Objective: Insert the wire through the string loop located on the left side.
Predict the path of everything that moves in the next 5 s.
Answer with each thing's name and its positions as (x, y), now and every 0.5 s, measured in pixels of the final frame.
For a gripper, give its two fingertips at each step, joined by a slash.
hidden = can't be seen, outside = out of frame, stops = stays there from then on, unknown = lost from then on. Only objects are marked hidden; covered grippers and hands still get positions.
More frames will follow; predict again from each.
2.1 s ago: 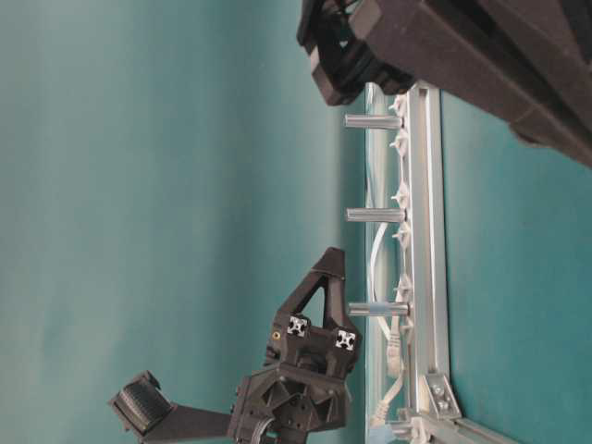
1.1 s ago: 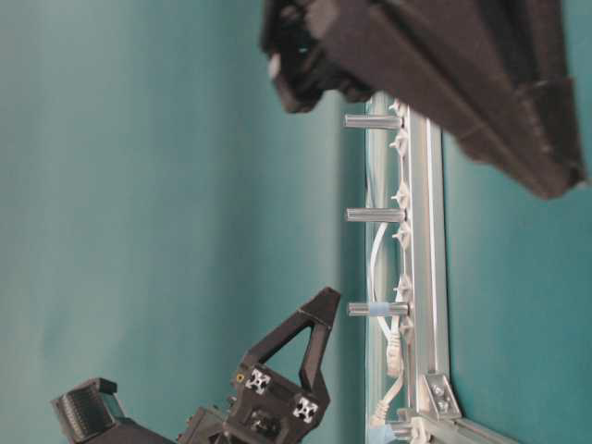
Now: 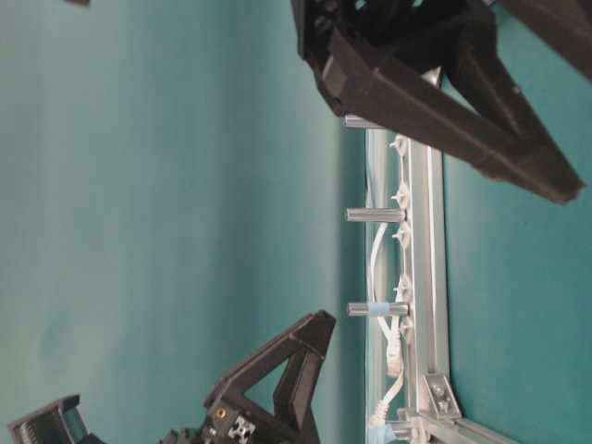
black wire with USB plug: hidden hidden hidden hidden hidden hidden hidden hidden hidden (589, 264) (582, 216)
left gripper: (330, 314)/(317, 314) (325, 335)/(308, 334) (320, 370)/(305, 366) (319, 403)/(303, 396) (314, 429)/(297, 418) (314, 435)/(297, 423) (317, 436)/(299, 424) (318, 437)/(301, 424) (319, 437)/(301, 424) (326, 442)/(309, 429) (335, 442)/(321, 437)
right gripper: (574, 193)/(590, 153) outside outside outside outside outside outside outside outside (590, 243)/(590, 236) (587, 246)/(590, 236)

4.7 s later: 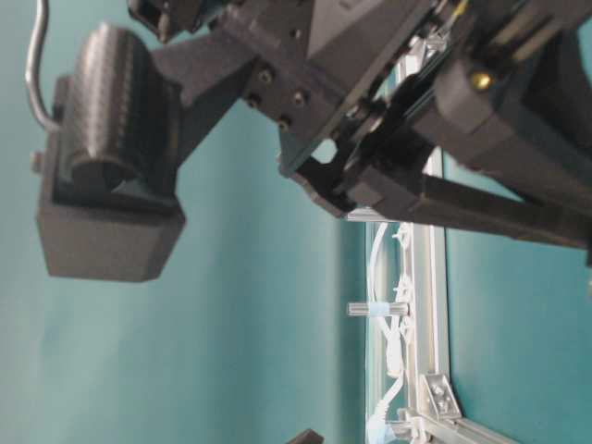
black wire with USB plug: (589, 264) (577, 180) hidden hidden hidden hidden hidden hidden hidden hidden hidden
left gripper: (331, 442)/(315, 432) (338, 442)/(325, 440) outside outside outside outside outside outside outside outside outside

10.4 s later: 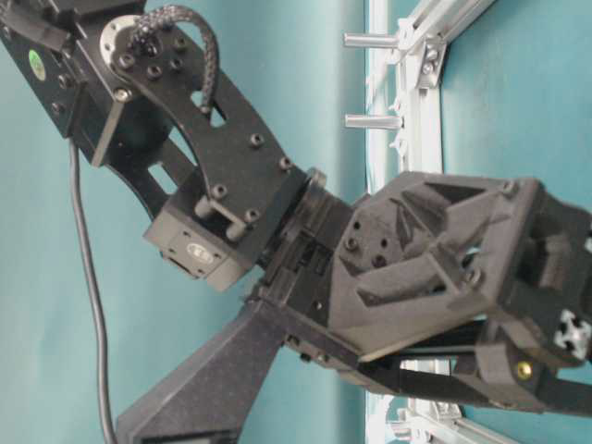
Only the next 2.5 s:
right gripper: outside outside (427, 431)/(432, 435) (394, 422)/(398, 426) (368, 371)/(372, 375) (366, 339)/(369, 343)

